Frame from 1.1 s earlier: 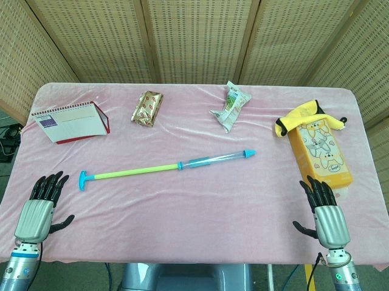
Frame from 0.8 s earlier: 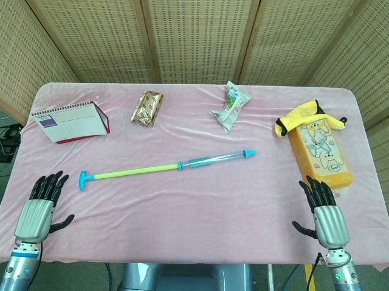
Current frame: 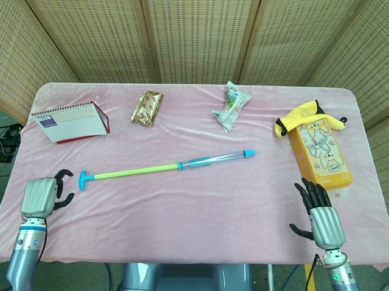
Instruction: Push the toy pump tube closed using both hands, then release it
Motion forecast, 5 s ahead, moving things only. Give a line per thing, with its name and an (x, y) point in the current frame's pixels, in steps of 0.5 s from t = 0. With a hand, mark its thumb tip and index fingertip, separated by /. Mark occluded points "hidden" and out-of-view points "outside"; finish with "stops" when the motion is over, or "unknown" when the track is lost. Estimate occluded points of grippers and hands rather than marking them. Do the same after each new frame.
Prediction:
green and blue toy water pump: (168, 167) (168, 167) (168, 167) (168, 167) (168, 167) (171, 173) (168, 172) (165, 184) (163, 181) (167, 177) (172, 177)
left robot hand: (73, 194)/(72, 175) (84, 181)/(85, 172) (93, 181)/(95, 171) (96, 182)/(97, 172) (97, 181)/(98, 173) (95, 177)/(97, 170) (89, 169)/(91, 162) (85, 161)/(88, 154) (79, 157)/(83, 150) (80, 155)/(84, 149) (85, 157)/(88, 150)
right robot hand: (290, 225)/(295, 184) (291, 225)/(296, 184) (292, 224)/(299, 182) (292, 223)/(300, 181) (293, 223)/(301, 181) (292, 224)/(299, 182) (290, 221)/(298, 185) (281, 216)/(285, 184) (277, 214)/(280, 184) (273, 214)/(276, 187) (266, 214)/(269, 189)

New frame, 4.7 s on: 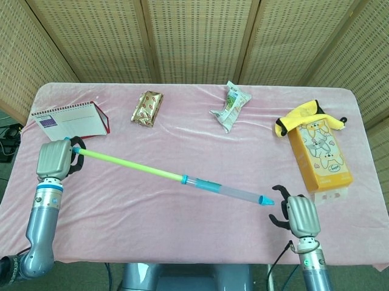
green and blue toy water pump: (168, 175) (174, 178) (177, 179) (177, 180) (177, 180) (176, 179) (175, 178) (174, 180) (169, 187) stops
left robot hand: (81, 156)/(85, 149) (87, 158)/(91, 151) (89, 160)/(92, 153) (98, 164)/(102, 158) (108, 169)/(112, 162) (119, 172)/(122, 165) (124, 172)/(127, 166) (125, 173)/(128, 167) (122, 186)/(125, 151) (109, 197)/(111, 154) (91, 210)/(89, 168)
right robot hand: (270, 215)/(273, 188) (264, 214)/(266, 190) (268, 206)/(271, 195) (258, 203)/(260, 192) (248, 200)/(248, 189) (235, 195)/(235, 184) (228, 193)/(229, 183) (225, 195)/(226, 185) (234, 200)/(230, 166) (248, 210)/(244, 169) (267, 220)/(265, 181)

